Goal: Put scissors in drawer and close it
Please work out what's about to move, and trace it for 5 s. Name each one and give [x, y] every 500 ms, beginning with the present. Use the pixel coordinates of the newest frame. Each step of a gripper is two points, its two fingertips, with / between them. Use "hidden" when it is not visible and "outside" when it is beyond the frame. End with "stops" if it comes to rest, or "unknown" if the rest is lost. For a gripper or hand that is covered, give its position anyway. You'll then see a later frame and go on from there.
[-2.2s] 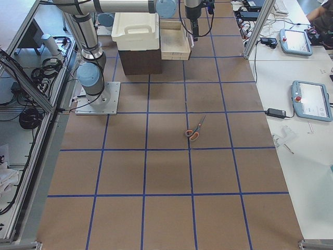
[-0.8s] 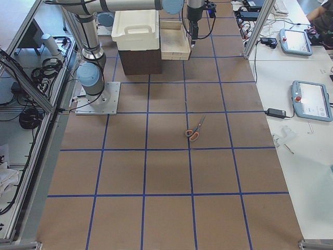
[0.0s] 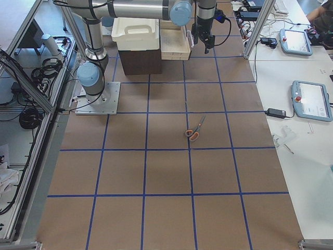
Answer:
orange-handled scissors: [195, 130] [195, 130] [195, 130] [195, 130] [195, 130] [195, 130] [201, 116] [203, 97] [198, 66] [192, 44] [184, 38]
robot's right gripper: [196, 44]/[206, 53] [201, 80]/[215, 88] [196, 112]/[209, 119] [191, 124]/[202, 130] [191, 125]/[202, 131] [194, 127]/[199, 130] [199, 123]/[203, 126] [205, 92]/[211, 94] [199, 60]/[205, 60] [189, 41]/[194, 40] [182, 37]/[187, 36]

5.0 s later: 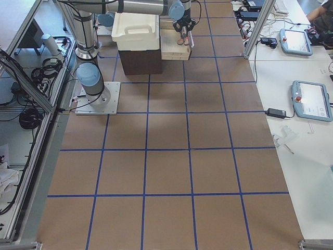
orange-handled scissors: [184, 38] [180, 38] [176, 39] [173, 42] [172, 43] stops
robot's right gripper: [182, 37]/[187, 36] [178, 37]/[182, 37] [174, 39]/[178, 39] [171, 41]/[176, 40] [169, 42]/[174, 42] [168, 42]/[173, 42] [167, 42]/[172, 42] [164, 39]/[176, 39] [169, 32]/[182, 32] [176, 29]/[190, 30] [179, 30]/[194, 33]

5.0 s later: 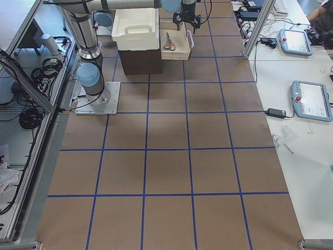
robot's left gripper: outside [196, 4]/[199, 10] [201, 15]/[205, 21] [203, 24]/[206, 31] [204, 31]/[206, 38] [197, 34]/[198, 42] [196, 37]/[198, 45] [196, 40]/[197, 48] [195, 41]/[197, 49] [191, 42]/[193, 50] [190, 42]/[192, 50]
robot's right gripper: [179, 30]/[194, 34] [182, 28]/[193, 35] [184, 27]/[190, 37] [187, 31]/[190, 41] [186, 31]/[187, 41] stops

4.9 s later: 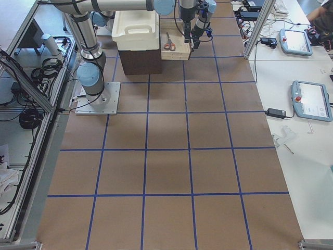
wooden drawer with white handle: [175, 40] [172, 40] [169, 40] [165, 40] [160, 40] [155, 40] [152, 40] [149, 40] stops
robot's left gripper: [190, 42]/[192, 50] [189, 40]/[192, 48] [188, 37]/[190, 45] [184, 36]/[186, 44] [179, 36]/[182, 44] [173, 35]/[175, 44] [168, 36]/[169, 45] [166, 36]/[166, 45] [166, 36]/[167, 45] [173, 35]/[174, 44] [178, 20]/[179, 29]

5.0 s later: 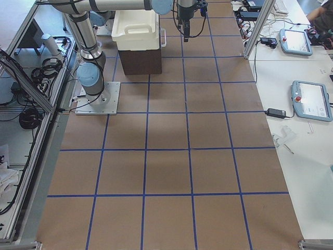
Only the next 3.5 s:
robot's left gripper: [178, 20]/[179, 28] [173, 6]/[174, 14] outside/[172, 2] outside outside outside outside outside

